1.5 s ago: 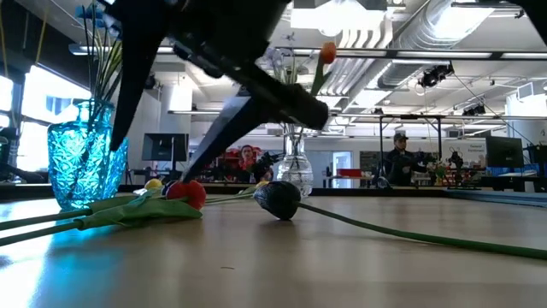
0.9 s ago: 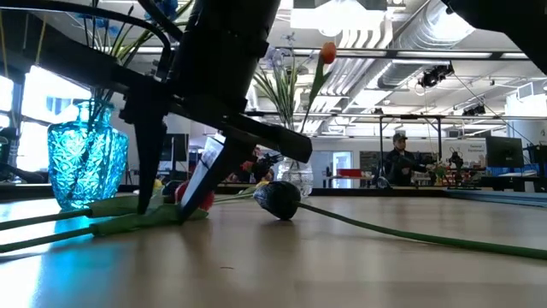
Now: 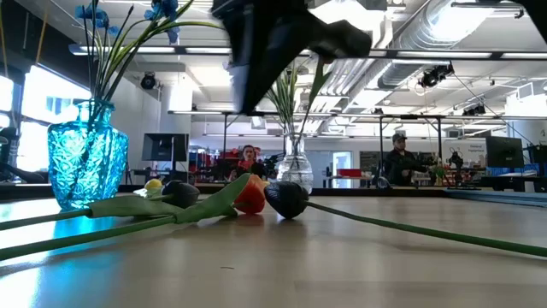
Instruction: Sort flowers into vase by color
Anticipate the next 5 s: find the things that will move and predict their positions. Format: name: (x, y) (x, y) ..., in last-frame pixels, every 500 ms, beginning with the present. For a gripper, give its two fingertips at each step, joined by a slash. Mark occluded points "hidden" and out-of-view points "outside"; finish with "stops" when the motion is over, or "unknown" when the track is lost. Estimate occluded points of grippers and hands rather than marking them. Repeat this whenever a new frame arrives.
red-orange tulip: (154, 222) (154, 224) (154, 226) (215, 157) (316, 40) (313, 20) (284, 23) (283, 46) (290, 43) (289, 71) (287, 99)
robot's right gripper: (242, 113)/(243, 113) (176, 189)/(235, 201) (197, 215)/(236, 220) (224, 173)/(229, 173) outside outside (260, 4)/(260, 4) (284, 23)/(284, 23) (287, 27)/(287, 27) (287, 43)/(287, 43) (283, 61)/(290, 65)

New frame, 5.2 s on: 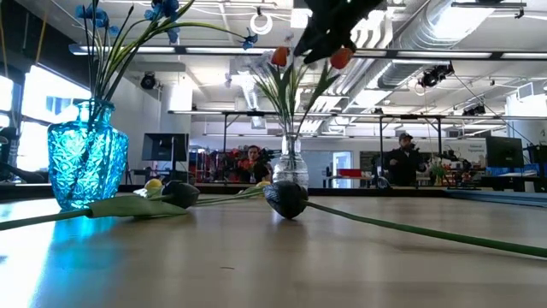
dark blue tulip with leaves: (107, 207) (107, 207) (107, 207) (107, 207) (107, 207) (145, 118) (184, 30) hidden (104, 29) (106, 42) (105, 52)
dark blue tulip with long stem: (389, 225) (389, 225) (389, 225) (389, 225) (389, 225) (446, 214) (508, 204) (528, 205) (512, 209) stops
robot's left gripper: outside outside outside outside/(18, 150) (95, 228)/(125, 231) (75, 247)/(76, 247) outside outside outside outside (135, 21)/(135, 21)
robot's right gripper: (294, 55)/(304, 62) outside outside outside/(420, 3) outside outside outside outside outside outside outside

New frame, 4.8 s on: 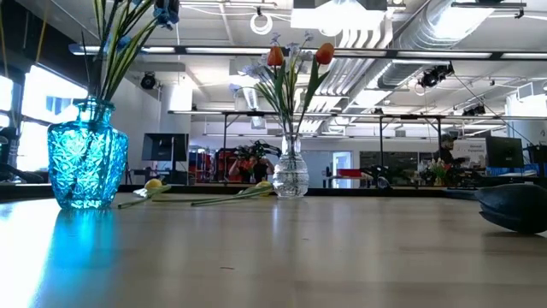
dark blue tulip with leaves: (104, 47) (107, 59) (109, 72) (111, 82) (110, 85) stops
robot's left gripper: (133, 8)/(133, 8) (127, 49)/(128, 48) (86, 46)/(88, 37) outside outside outside (139, 5)/(139, 5) (146, 69)/(154, 69) (135, 142)/(150, 142) (142, 170)/(158, 169) (148, 180)/(162, 179)

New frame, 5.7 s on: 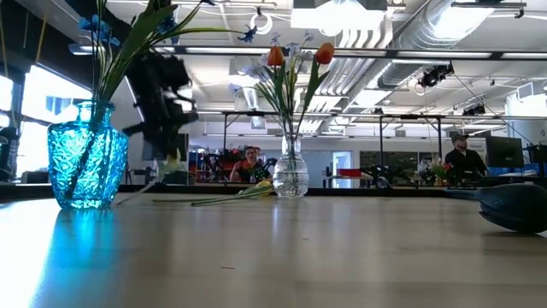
orange tulip: (305, 110) (305, 110) (305, 110) (305, 110) (305, 110) (305, 110) (305, 110) (305, 110) (307, 108) (319, 99) (354, 60)
yellow tulip: (156, 179) (176, 62) hidden (216, 15) (234, 21) (290, 25) (290, 40) (290, 56) (290, 73) (294, 98) (301, 96)
robot's left gripper: (169, 148)/(171, 148) (184, 25)/(185, 24) outside outside outside outside outside outside outside (191, 59)/(198, 57) (181, 88)/(187, 87)
robot's right gripper: outside outside outside outside outside outside outside (292, 8)/(292, 8) (284, 49)/(286, 50) (295, 29)/(303, 44) outside

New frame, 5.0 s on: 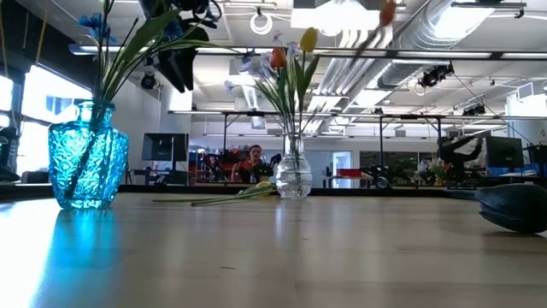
orange tulip: (354, 60) (415, 200) (415, 200) (415, 200) (406, 176) (385, 115) (363, 54) (305, 34) (250, 14) (242, 14) (223, 3)
yellow tulip: (301, 96) (299, 96) (299, 96) (299, 96) (299, 96) (297, 96) (296, 97) (281, 101) stops
robot's left gripper: (181, 88)/(187, 87) (176, 84)/(181, 84) (174, 76)/(178, 75) (176, 73)/(179, 72) (176, 73)/(179, 71) (176, 72)/(179, 71) (191, 10)/(192, 8) outside (252, 20)/(247, 25) (249, 33)/(249, 34) (236, 4)/(236, 4)
robot's right gripper: outside outside (484, 100)/(494, 110) (520, 172)/(534, 172) (494, 198)/(505, 196) (494, 186)/(494, 186) (434, 42)/(434, 42) (357, 22)/(357, 22) (309, 11)/(309, 11) (302, 17)/(304, 19) outside

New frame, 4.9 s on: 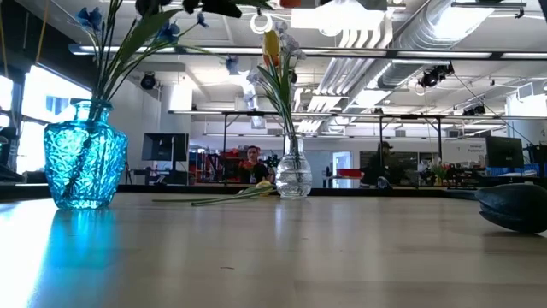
orange tulip: (235, 3) (175, 3) (190, 5) (233, 17) (277, 29) (303, 47) (303, 73) (303, 85) (303, 92) (303, 98) (303, 98)
dark blue tulip with long stem: (515, 208) (515, 208) (515, 208) (515, 208) (515, 208) (515, 208) (515, 208) (515, 208) (515, 208) (512, 204) (494, 182)
robot's left gripper: (238, 16)/(238, 16) outside outside (222, 4)/(223, 8) (205, 8)/(207, 13) (202, 16)/(204, 20) (201, 18)/(203, 22) (198, 25)/(200, 27) (196, 28)/(198, 31) (194, 31)/(196, 33) (194, 32)/(196, 34)
robot's right gripper: outside/(320, 4) outside outside outside outside (303, 4)/(303, 4) (303, 33)/(304, 33) (303, 43)/(316, 54) (324, 25)/(341, 40) outside/(406, 17) outside

